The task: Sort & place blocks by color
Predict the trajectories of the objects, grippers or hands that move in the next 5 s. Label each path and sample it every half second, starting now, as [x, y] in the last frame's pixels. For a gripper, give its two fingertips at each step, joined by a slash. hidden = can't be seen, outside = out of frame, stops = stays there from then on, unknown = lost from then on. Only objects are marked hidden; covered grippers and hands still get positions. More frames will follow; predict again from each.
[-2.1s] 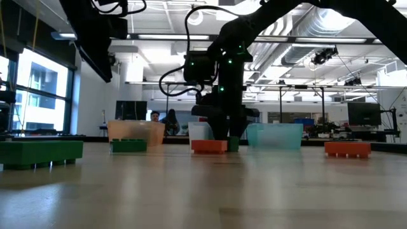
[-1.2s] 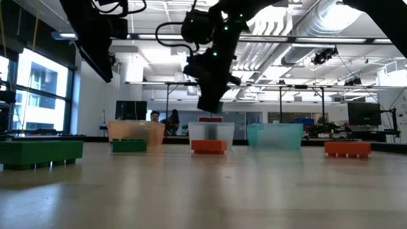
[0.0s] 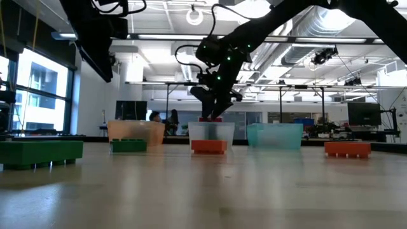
orange block: [347, 149] [347, 149] [347, 149] [347, 149] [347, 149] [347, 149] [347, 149] [347, 149] [344, 148] [328, 139] [311, 130]
robot's left gripper: [110, 81]/[112, 79] [109, 81]/[111, 79] [96, 94]/[96, 92] [100, 95]/[96, 92] [108, 88]/[103, 83] [114, 85]/[108, 80] stops
robot's right gripper: [204, 119]/[212, 118] [200, 110]/[209, 110] [209, 106]/[217, 102] [229, 102]/[234, 96] [261, 94]/[261, 86] [303, 105]/[302, 94] [321, 115]/[327, 112] [330, 126]/[340, 126] [339, 140]/[350, 139] [339, 152]/[350, 150] [342, 156]/[347, 155]

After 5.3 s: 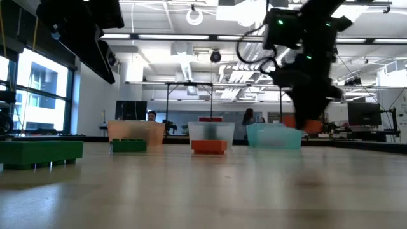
orange block: [301, 124] [265, 89] [269, 109] [271, 124] [269, 134] [268, 142] stops
green block: [128, 146] [128, 146] [128, 146] [128, 146] [128, 146] [128, 146] [128, 146] [128, 146] [128, 146] [132, 141] [156, 120]
robot's left gripper: [117, 85]/[112, 81] [118, 84]/[115, 81] [128, 78]/[126, 74] [130, 87]/[129, 83] [129, 103]/[130, 101] [130, 111]/[135, 109] [133, 119]/[138, 118] [126, 137]/[131, 138] [119, 151]/[123, 154] [124, 149]/[125, 151] [151, 126]/[152, 126]
robot's right gripper: [300, 131]/[306, 131] [255, 88]/[260, 88] [266, 114]/[271, 114] [264, 119]/[276, 119] [262, 114]/[274, 114] [260, 104]/[272, 105] [260, 104]/[273, 105] [260, 104]/[273, 105] [260, 104]/[273, 105] [257, 103]/[269, 104] [246, 95]/[258, 98]

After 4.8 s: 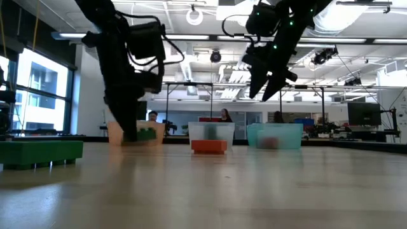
green block: [139, 135] [181, 98] [195, 85] [202, 92] [209, 101] [212, 134] [213, 137] stops
robot's left gripper: [134, 139]/[135, 140] [175, 104]/[177, 104] [190, 89]/[192, 89] [197, 94]/[200, 94] [202, 102]/[206, 103] [199, 104]/[205, 105] [196, 88]/[201, 88] [188, 86]/[191, 86] [187, 88]/[189, 87] [187, 89]/[189, 87] [180, 93]/[180, 91]
robot's right gripper: [251, 99]/[263, 101] [241, 89]/[254, 93] [241, 83]/[256, 86] [241, 83]/[256, 86] [240, 81]/[256, 85] [241, 79]/[256, 85] [267, 75]/[286, 90] [324, 70]/[351, 88] [392, 54]/outside outside outside

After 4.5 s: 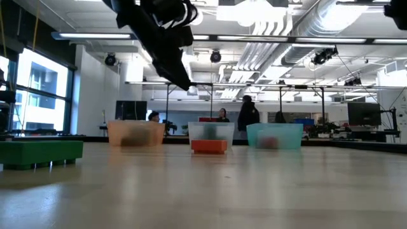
robot's left gripper: [187, 89]/[189, 87] [180, 93]/[180, 91] [181, 92]/[181, 90] [181, 92]/[181, 90] [181, 92]/[181, 89] [207, 68]/[205, 57] [235, 20]/[230, 1] [242, 1]/outside outside outside outside
robot's right gripper: outside outside outside outside outside [315, 87]/[323, 93] [263, 5]/[268, 15] outside outside outside outside

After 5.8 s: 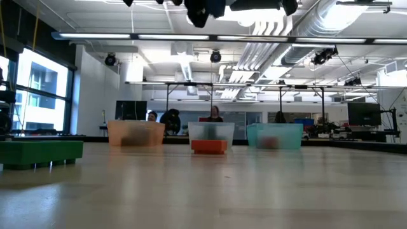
blue block: [211, 8] [180, 43] [149, 78] [141, 109] [137, 125] [138, 131] [138, 135] stops
robot's left gripper: outside [182, 42]/[180, 38] [156, 76]/[157, 76] [144, 103]/[146, 104] [140, 114]/[143, 116] [139, 108]/[144, 111] [141, 88]/[145, 89] [137, 86]/[139, 84] [119, 103]/[119, 105] [116, 102]/[116, 105] [112, 101]/[110, 103]
robot's right gripper: outside/[231, 6] outside/[228, 13] [207, 12]/[221, 28] [206, 15]/[220, 31] [206, 16]/[220, 31] [198, 31]/[211, 45] [192, 69]/[205, 78] [197, 118]/[208, 119] [200, 130]/[210, 130] [206, 146]/[216, 144] [210, 150]/[214, 150]

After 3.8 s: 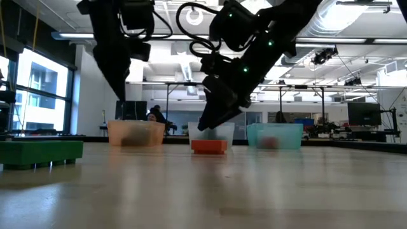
orange block: [209, 146] [207, 146] [206, 146] [207, 141] [218, 114] [238, 94] [259, 101] [273, 114] [281, 128] [291, 144] [291, 144]
robot's left gripper: [124, 100]/[124, 100] [117, 103]/[117, 106] [114, 101]/[112, 103] [109, 100]/[107, 102] [106, 99]/[103, 101] [107, 99]/[103, 100] [106, 99]/[103, 100] [106, 99]/[103, 100] [98, 102]/[96, 100] [88, 103]/[95, 99] [64, 105]/[82, 98]
robot's right gripper: [200, 129]/[210, 127] [203, 137]/[213, 136] [208, 149]/[217, 149] [211, 149]/[214, 149] [221, 115]/[224, 115] [241, 95]/[245, 94] [261, 103]/[266, 102] [271, 117]/[277, 117] [271, 127]/[281, 126] [269, 115]/[282, 113] [270, 111]/[282, 108]

